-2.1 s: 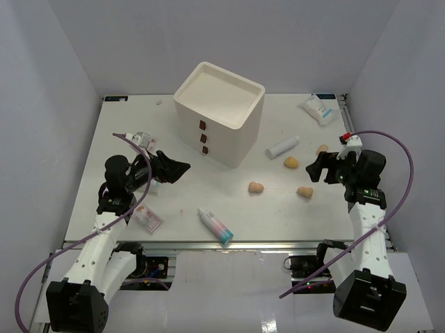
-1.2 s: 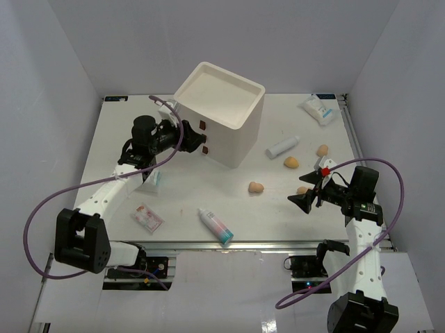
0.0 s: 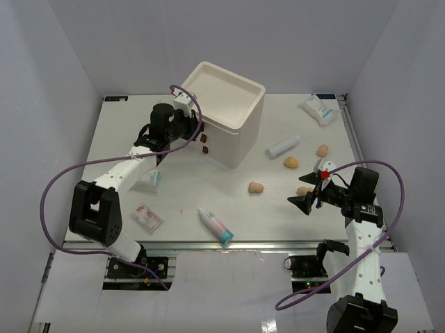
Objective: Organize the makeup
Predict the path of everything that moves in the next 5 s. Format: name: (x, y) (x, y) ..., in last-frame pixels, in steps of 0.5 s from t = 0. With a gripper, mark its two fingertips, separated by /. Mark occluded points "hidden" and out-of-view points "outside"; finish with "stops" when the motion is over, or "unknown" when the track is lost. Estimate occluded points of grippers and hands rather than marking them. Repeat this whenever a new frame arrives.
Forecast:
cream drawer with brown tab: (216, 115) (204, 132) (199, 138) stops
peach gourd-shaped makeup sponge: (256, 187) (256, 187) (256, 187) (256, 187) (253, 178) (247, 162) (223, 138) (202, 140) (176, 135) hidden (170, 137)
robot's left gripper: (202, 126)/(203, 127) (184, 154)/(185, 154) (175, 155)/(193, 159) (159, 159)/(181, 166) (157, 163)/(179, 170) (160, 164)/(181, 171) (162, 165)/(183, 173) (165, 165)/(185, 175) (188, 171)/(200, 185) (244, 173)/(255, 189) (284, 165)/(301, 176)
robot's right gripper: (288, 197)/(299, 178) (288, 197)/(299, 178) (279, 206)/(284, 183) (259, 197)/(260, 181) (254, 189)/(255, 185) (252, 174)/(252, 173) (219, 135)/(220, 133) (208, 144)/(214, 130) (268, 143)/(274, 124) (305, 173)/(317, 165) (326, 169)/(338, 165)

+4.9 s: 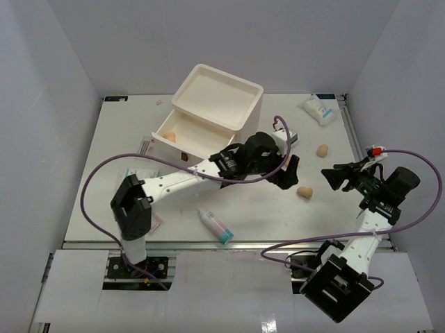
orange teardrop makeup sponge: (291, 162) (291, 162) (292, 163) (293, 164) (289, 165) (284, 156) (226, 143) (200, 138) (187, 133) (182, 137) (181, 137)
robot's left gripper: (280, 168)/(297, 181) (293, 152)/(307, 159) (284, 162)/(296, 168) (288, 163)/(295, 166) (291, 165)/(291, 165) (285, 160)/(285, 160) (235, 151)/(235, 151) (190, 139)/(193, 140) (178, 135)/(198, 138) (168, 150)/(190, 159) (167, 151)/(189, 160)
robot's right gripper: (323, 169)/(335, 165) (326, 169)/(337, 165) (325, 169)/(336, 166) (325, 169)/(336, 166) (324, 169)/(335, 166) (321, 172)/(332, 167) (320, 172)/(330, 167) (317, 174)/(328, 167) (299, 179)/(312, 169) (298, 192)/(310, 181) (305, 195)/(306, 194)

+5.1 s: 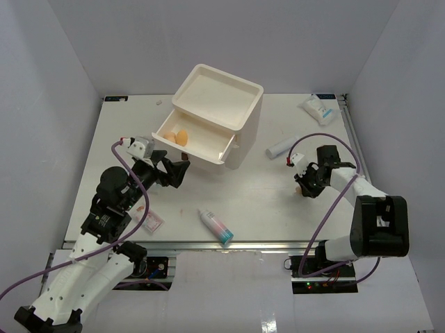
peach gourd-shaped makeup sponge: (303, 191) (263, 160) (215, 140) (202, 147) (208, 153) stops
peach egg-shaped makeup sponge: hidden hidden hidden hidden (322, 151) (322, 151) (322, 151) (322, 150) (317, 145) (276, 134) (224, 144)
robot's left gripper: (167, 151)/(189, 160) (164, 150)/(186, 159) (156, 149)/(180, 156) (157, 149)/(180, 156) (159, 149)/(182, 157) (163, 151)/(185, 160) stops
robot's right gripper: (304, 194)/(305, 193) (266, 164)/(266, 163) (216, 143)/(216, 141) (211, 144)/(216, 129) (268, 117)/(278, 104) (316, 140)/(330, 141) (324, 145)/(336, 149) (319, 148)/(327, 151) (320, 149)/(320, 149) (265, 134)/(266, 134) (217, 143)/(217, 142)

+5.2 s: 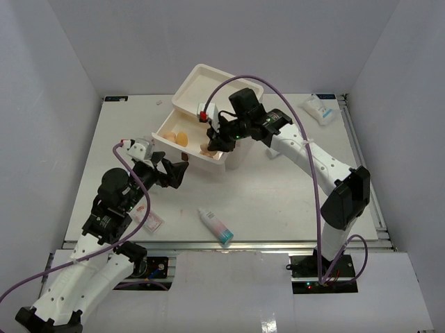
cream drawer organizer: (218, 116) (218, 116) (218, 116) (218, 116) (218, 116) (218, 116) (218, 116) (220, 113) (224, 109) (227, 108) (229, 108)
cream drawer with brown tab: (199, 138) (199, 138) (199, 138) (199, 138) (199, 138) (199, 138) (199, 138) (202, 133) (210, 126) stops
peach gourd-shaped makeup sponge: (170, 137) (170, 137) (170, 137) (170, 137) hidden (170, 137) (170, 137) hidden hidden hidden (185, 120)
orange teardrop makeup sponge: (181, 139) (181, 139) (181, 139) (181, 139) hidden (181, 139) (181, 139) (185, 135) (193, 127) (194, 124) (194, 121)
peach gourd-shaped makeup sponge: (207, 153) (207, 153) (207, 153) hidden hidden (207, 153) (207, 153) (210, 148) (216, 138) (217, 135) (216, 133)
peach egg-shaped makeup sponge: (207, 148) (216, 151) hidden hidden hidden (209, 142) (209, 142) (212, 138) (219, 131) (219, 128) (218, 127)
robot's left gripper: (166, 152)/(188, 161) (168, 153)/(189, 161) (170, 157)/(181, 160) (159, 164)/(166, 166) (178, 176)/(179, 176) (194, 177)/(195, 177) (194, 166)/(195, 166) (198, 157)/(199, 156) (205, 148)/(206, 148) (205, 142)/(207, 142) (192, 136)/(196, 136)
robot's right gripper: (209, 148)/(209, 145) (211, 146)/(214, 133) (205, 163)/(205, 161) (187, 169)/(187, 168) (193, 144)/(194, 139) (217, 125)/(223, 111) (216, 126)/(219, 119) (218, 121)/(220, 118) (220, 117)/(222, 114) (225, 113)/(226, 110) (223, 114)/(225, 111)

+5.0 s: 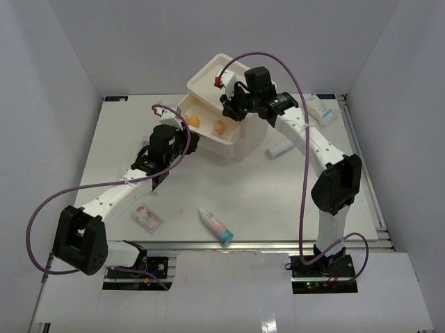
cream drawer with brown tab: (211, 123) (207, 124) (205, 126) (205, 129) (206, 128) (206, 128) (207, 128) (210, 125) (215, 123) (220, 117) (225, 110)
peach gourd-shaped makeup sponge: (216, 133) (209, 136) (206, 141) (209, 145) (208, 142) (208, 143) (209, 142) (214, 139) (221, 134) hidden hidden
peach egg-shaped makeup sponge: (218, 127) (213, 129) (211, 132) (212, 135) (212, 133) (212, 133) (213, 133) (217, 130) (223, 127) hidden hidden
robot's left gripper: (192, 136)/(196, 136) (189, 129)/(193, 128) (170, 132)/(178, 131) (175, 129)/(181, 128) (176, 123)/(185, 121) (167, 128)/(177, 126) (182, 153)/(189, 151) (196, 149)/(202, 148) (203, 141)/(209, 140) (205, 133)/(211, 132) (208, 121)/(214, 120)

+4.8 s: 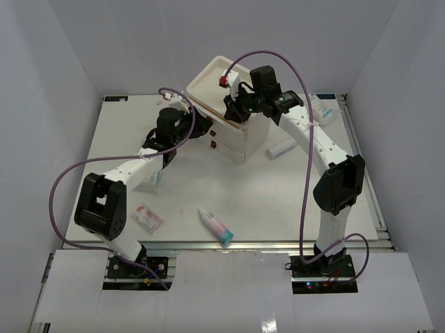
cream drawer with brown tab: (225, 124) (225, 124) (225, 124) (225, 125) (223, 125) (223, 126) (217, 134) (211, 141) (208, 144) stops
robot's left gripper: (206, 123)/(212, 122) (208, 121)/(216, 120) (204, 124)/(217, 123) (200, 134)/(214, 135) (204, 139)/(217, 140) (208, 135)/(214, 136) (208, 140)/(208, 140) (197, 155)/(198, 155) (195, 161)/(196, 161) (184, 152)/(199, 155) (184, 167)/(199, 165)
robot's right gripper: (224, 118)/(226, 115) (224, 118)/(226, 115) (224, 118)/(226, 115) (223, 119)/(225, 115) (222, 120)/(224, 117) (221, 121)/(223, 117) (221, 121)/(223, 118) (221, 121)/(223, 118) (221, 122)/(223, 118) (224, 132)/(230, 118) (253, 150)/(261, 134)

